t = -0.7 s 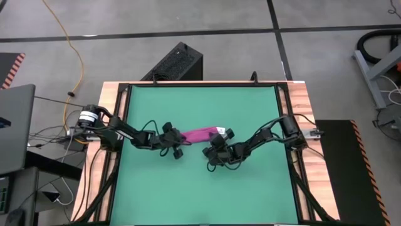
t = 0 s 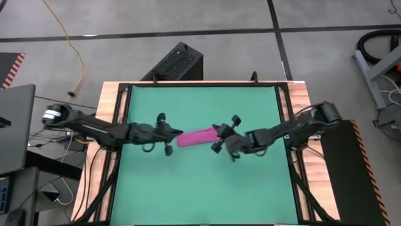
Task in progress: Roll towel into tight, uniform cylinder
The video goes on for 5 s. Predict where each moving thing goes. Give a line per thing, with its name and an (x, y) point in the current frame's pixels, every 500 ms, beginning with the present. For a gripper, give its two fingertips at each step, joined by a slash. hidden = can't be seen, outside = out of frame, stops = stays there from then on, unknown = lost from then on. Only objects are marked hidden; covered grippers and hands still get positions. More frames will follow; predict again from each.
robot's left gripper: (183, 131)/(183, 131) (159, 123)/(159, 123) (156, 122)/(156, 122) (156, 122)/(156, 122) (156, 122)/(156, 122) (156, 118)/(156, 118) stops
robot's right gripper: (212, 124)/(212, 124) (238, 121)/(238, 120) (259, 111)/(259, 110) (257, 114)/(257, 114) (251, 121)/(251, 120) stops

